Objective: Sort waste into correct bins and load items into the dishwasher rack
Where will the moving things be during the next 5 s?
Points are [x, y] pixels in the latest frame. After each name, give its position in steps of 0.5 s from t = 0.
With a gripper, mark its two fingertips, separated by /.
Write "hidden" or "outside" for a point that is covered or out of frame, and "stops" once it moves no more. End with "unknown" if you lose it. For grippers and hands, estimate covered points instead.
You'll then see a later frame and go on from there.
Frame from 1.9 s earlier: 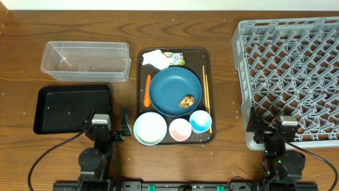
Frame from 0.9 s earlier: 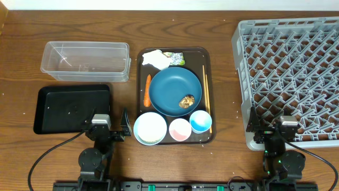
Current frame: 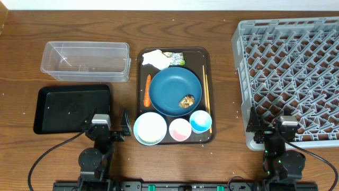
robot's left gripper: [99, 112]/[123, 109] [99, 112]/[123, 109] [99, 112]/[123, 109] [98, 112]/[123, 109] [98, 112]/[123, 109] [99, 113]/[122, 108] [102, 113]/[125, 110] [95, 114]/[122, 104] [114, 108]/[138, 97] [139, 111]/[163, 109] [158, 123]/[176, 125]
robot's right gripper: [253, 107]/[282, 109] [253, 107]/[282, 109] [253, 107]/[282, 109] [253, 107]/[282, 109] [253, 107]/[282, 109] [252, 108]/[281, 108] [248, 108]/[276, 104] [245, 90]/[271, 91] [231, 89]/[252, 91] [243, 85]/[263, 89] [246, 84]/[267, 90]

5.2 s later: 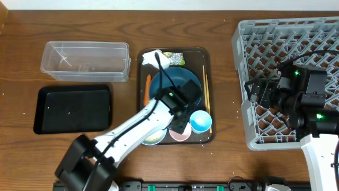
pink cup: [180, 129] [178, 130] [176, 131] [174, 102] [190, 104] [192, 106] [208, 92] [274, 84] [326, 93] [319, 103] [316, 103]
robot's left gripper: [163, 125]/[176, 127] [168, 127]/[172, 127] [163, 130]/[163, 130] [160, 99]/[160, 99] [183, 100]/[183, 100] [185, 101]/[185, 101] [176, 91]/[185, 95] [165, 87]/[176, 89] [163, 92]/[175, 92] stops
robot's right gripper: [246, 84]/[268, 90] [246, 85]/[268, 90] [245, 84]/[269, 90] [234, 81]/[254, 82] [221, 101]/[220, 80] [199, 124]/[192, 100] [198, 106]/[200, 91] [279, 82]/[294, 88] [329, 99]/[337, 114] [312, 99]/[318, 115] [308, 96]/[312, 110]

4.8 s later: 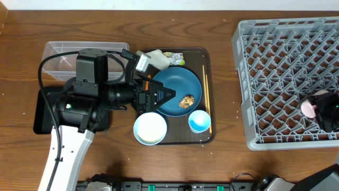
light blue cup: [200, 121] [200, 121] [200, 121] [200, 121] [200, 121] [200, 121] [200, 121] [200, 121] [199, 119] [199, 115] [197, 108]
robot's left gripper: [162, 92]/[174, 92] [162, 92]/[174, 92] [162, 92]/[174, 92] [161, 91]/[174, 91] [161, 91]/[174, 91] [161, 91]/[174, 91] [152, 96]/[170, 95] [162, 108]/[180, 111] [177, 116]/[193, 119] [187, 117]/[188, 117] [181, 100]/[182, 100]
robot's right gripper: [311, 99]/[316, 113] [309, 92]/[311, 106] [323, 93]/[318, 108] [321, 89]/[312, 104] [333, 79]/[312, 101] [336, 44]/[331, 59] [269, 71]/[294, 83] [274, 74]/[301, 87] [272, 77]/[298, 91] [272, 78]/[298, 91] [265, 78]/[289, 87]

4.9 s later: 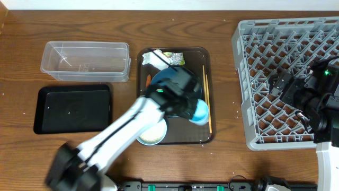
light blue cup: [198, 112] [191, 93] [188, 89] [224, 87] [286, 81] hidden hidden [334, 110] [334, 110] hidden hidden
robot's left gripper: [186, 109]/[187, 109] [175, 78]/[175, 78] [181, 86]/[182, 86] [181, 86]/[182, 85] [179, 84]/[184, 82] [179, 84]/[184, 82] [179, 84]/[184, 82] [179, 84]/[184, 82] [159, 92]/[174, 87] [131, 106]/[151, 103] [150, 99]/[170, 100]
robot's right gripper: [270, 78]/[296, 91] [228, 86]/[241, 76] [198, 107]/[201, 82] [189, 103]/[192, 89] [246, 79]/[258, 77] outside outside outside [307, 54]/[314, 66] [252, 74]/[272, 80] [252, 79]/[273, 86]

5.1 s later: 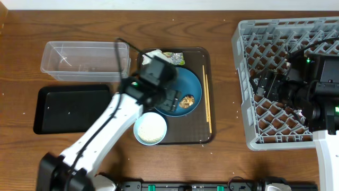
dark blue plate: [175, 91] [175, 91] [175, 91] [180, 91] [184, 91] [184, 91] [178, 92] [170, 93] [119, 103] [69, 102] [61, 97]
brown food scrap: [186, 101] [186, 101] [186, 101] [192, 101] [195, 101] [195, 101] [190, 102] [183, 104] [133, 108] hidden hidden
robot's left gripper: [155, 99]/[175, 101] [151, 99]/[171, 100] [142, 93]/[156, 91] [152, 98]/[161, 97] [155, 98]/[163, 96] [156, 96]/[163, 95] [161, 97]/[161, 97] [148, 93]/[149, 93] [83, 111]/[83, 111] [47, 110]/[48, 110] [50, 96]/[50, 95]
robot's right gripper: [252, 79]/[273, 86] [251, 79]/[273, 87] [251, 78]/[274, 85] [251, 78]/[274, 85] [252, 76]/[274, 84] [251, 76]/[274, 83] [251, 76]/[274, 84] [251, 76]/[274, 84] [252, 73]/[275, 80] [252, 71]/[275, 79] [252, 70]/[276, 77]

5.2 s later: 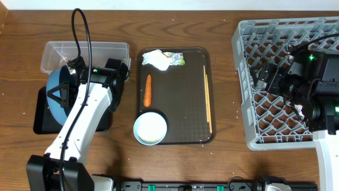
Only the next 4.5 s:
dark blue plate: [62, 95] [75, 90] [133, 73] [186, 84] [239, 59] [291, 33] hidden hidden [335, 58] [332, 57]
robot's left gripper: [48, 94]/[49, 94] [54, 96]/[55, 96] [107, 80]/[108, 80] [144, 87]/[145, 87] [134, 86]/[164, 85] [134, 85]/[166, 84] [132, 91]/[163, 90] stops
robot's right gripper: [252, 70]/[276, 77] [252, 69]/[276, 77] [227, 71]/[245, 67] [196, 84]/[208, 76] [209, 76]/[209, 76] [315, 44]/[315, 44] outside outside outside outside

